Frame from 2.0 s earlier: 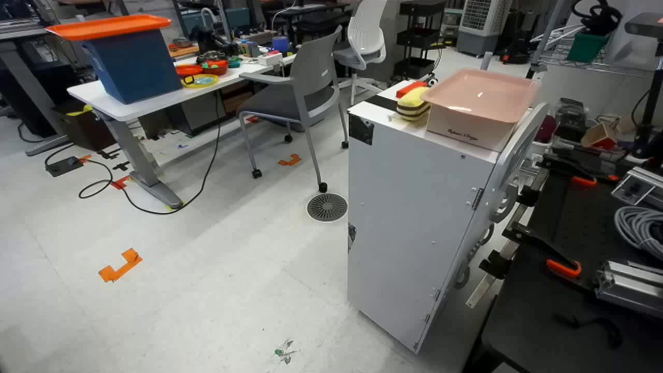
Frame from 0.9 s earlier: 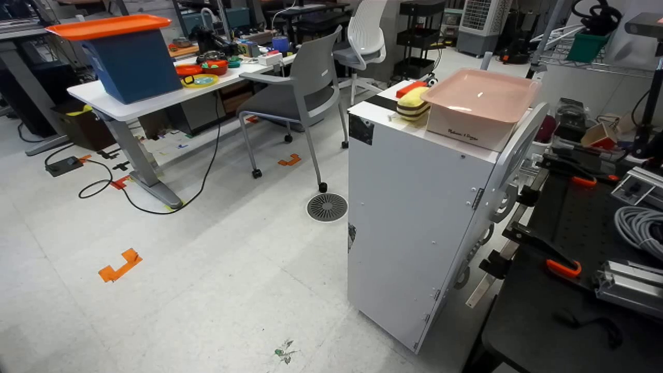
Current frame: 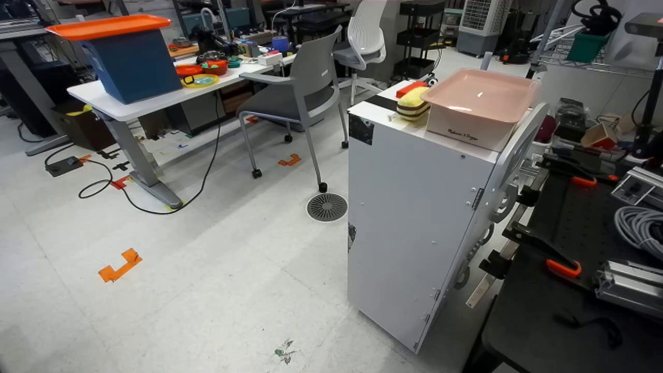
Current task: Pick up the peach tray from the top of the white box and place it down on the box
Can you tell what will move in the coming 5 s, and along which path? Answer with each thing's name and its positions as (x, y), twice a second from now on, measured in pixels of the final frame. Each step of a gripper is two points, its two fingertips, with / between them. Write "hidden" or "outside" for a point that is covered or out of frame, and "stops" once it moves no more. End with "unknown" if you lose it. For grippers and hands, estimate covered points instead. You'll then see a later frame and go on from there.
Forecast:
gripper: outside outside outside outside outside outside outside (551, 5)/(532, 10) (522, 17)/(504, 27) (510, 15)/(497, 24) (521, 22)/(511, 28)

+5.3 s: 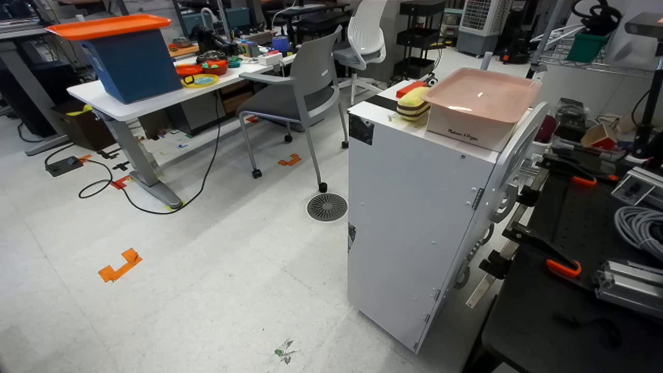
gripper: (525, 25)/(515, 29) (526, 39)/(519, 38) (527, 50)/(521, 48) (522, 58)/(514, 56) (513, 64)/(510, 58) (507, 72)/(504, 66) (505, 77)/(503, 71) (510, 78)/(512, 70) (511, 79)/(514, 70) (510, 77)/(514, 68) (513, 72)/(520, 60)

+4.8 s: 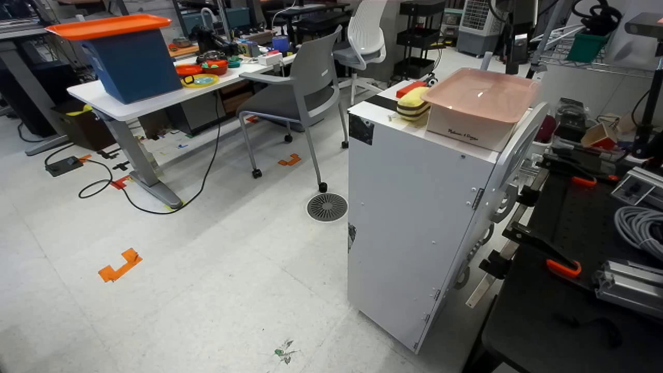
peach tray: (482, 94) (482, 94) (482, 94) (482, 94) (482, 94) (492, 94) (498, 93) (492, 89) (486, 80) (485, 70) (482, 73)
gripper: (513, 75)/(519, 63) (512, 72)/(517, 59) (508, 79)/(514, 65) (506, 82)/(513, 68) (508, 85)/(512, 75) (509, 84)/(510, 82) (509, 81)/(510, 79) (506, 74)/(507, 72) (507, 57)/(508, 55) (508, 37)/(509, 34) (507, 29)/(508, 26)

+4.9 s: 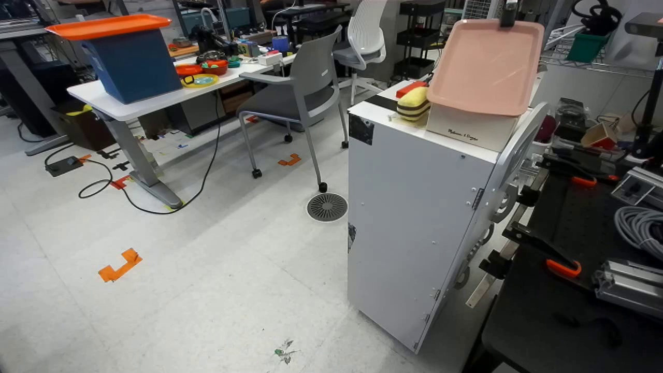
peach tray: (485, 66) (473, 93) stops
gripper: (507, 31)/(508, 28) (507, 18)/(508, 15) (511, 7)/(511, 3) (512, 10)/outside (523, 21)/outside (526, 39)/(536, 12) (517, 53)/(524, 29) (501, 64)/(503, 43) (493, 69)/(492, 50) (495, 69)/(493, 49) (501, 70)/(501, 47)

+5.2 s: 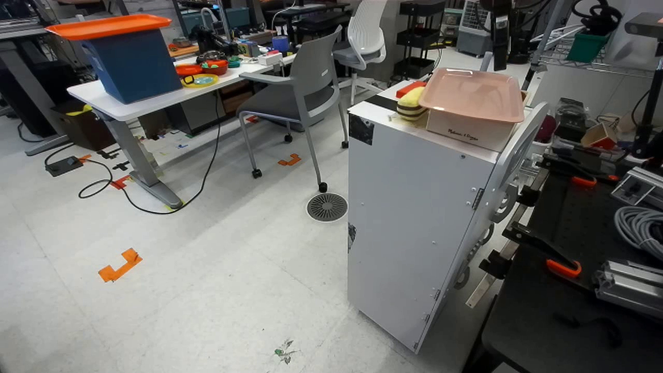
gripper: (502, 70)/(502, 47) (505, 73)/(510, 48) (509, 79)/(515, 55) (515, 78)/(521, 57) (515, 78)/(520, 62) (516, 77)/(517, 73) (515, 76)/(515, 76) (514, 78)/(515, 74) (512, 78)/(516, 64) (506, 79)/(511, 60) (504, 79)/(510, 60)

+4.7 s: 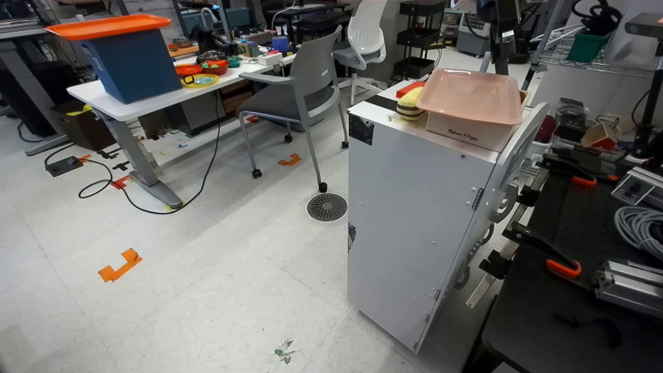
peach tray: (469, 96) (469, 96) (469, 96) (469, 96) (468, 96) (467, 96) (466, 95) (463, 94) (458, 92) (450, 87) (438, 75)
gripper: (504, 79)/(510, 60) (504, 79)/(509, 60) (502, 80)/(508, 61) (498, 87)/(505, 69) (500, 91)/(504, 80) (500, 85)/(501, 82) (500, 77)/(501, 75) (500, 77)/(500, 75) (495, 71)/(496, 69) (490, 66)/(490, 64) (479, 56)/(480, 53)

